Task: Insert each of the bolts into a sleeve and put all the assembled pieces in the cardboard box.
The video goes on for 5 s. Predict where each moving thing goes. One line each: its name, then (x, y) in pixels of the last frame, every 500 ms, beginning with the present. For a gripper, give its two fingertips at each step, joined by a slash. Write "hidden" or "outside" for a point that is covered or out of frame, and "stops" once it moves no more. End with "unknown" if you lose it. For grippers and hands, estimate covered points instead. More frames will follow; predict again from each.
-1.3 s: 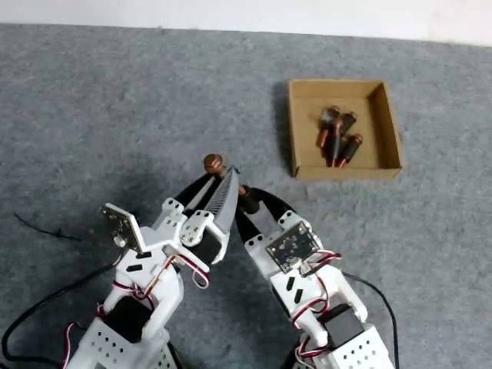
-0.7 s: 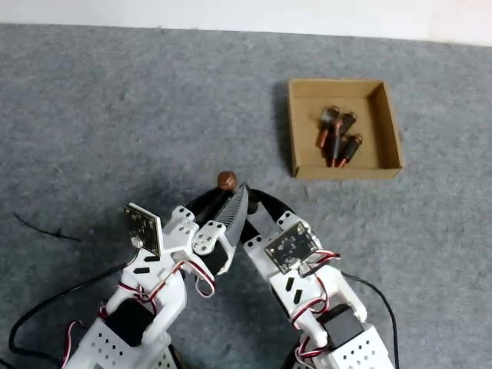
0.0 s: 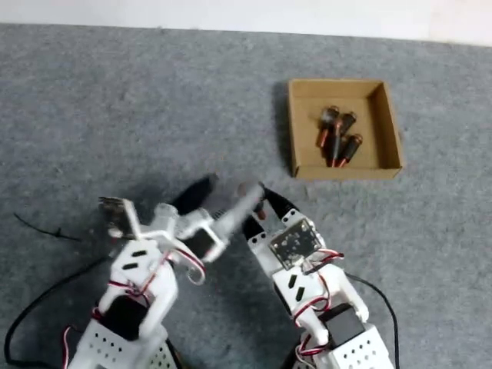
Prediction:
copper-colored bolt: (252, 200) (260, 196) (271, 185) (274, 183) (296, 173) (323, 113) hidden hidden (301, 131) stops
black sleeve: (253, 201) (260, 198) (271, 187) (274, 185) (296, 175) (323, 114) hidden hidden (301, 128) stops
left gripper: (214, 177)/(261, 185) (198, 169)/(238, 171) (191, 164)/(197, 163) (187, 162)/(191, 162) stops
right gripper: (241, 204)/(261, 184) (249, 196)/(266, 183) (258, 183)/(276, 174) (262, 181)/(281, 172) (285, 169)/(304, 164) (311, 112)/(331, 111) (311, 121)/(331, 120) (304, 131)/(333, 125) (303, 143)/(337, 136) (306, 164)/(341, 161) (310, 182)/(344, 185)

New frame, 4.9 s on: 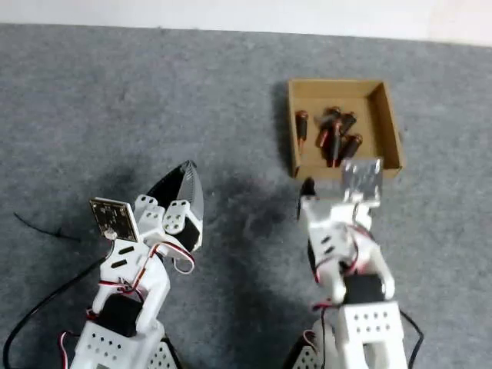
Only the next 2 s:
left gripper: (187, 162)/(191, 162) (187, 162)/(191, 162) (181, 184)/(186, 185) (166, 232)/(171, 233) (158, 254)/(162, 256)
right gripper: (309, 180)/(344, 181) (308, 215)/(341, 217) (306, 245)/(338, 245) (307, 253)/(338, 252) (307, 253)/(338, 252)

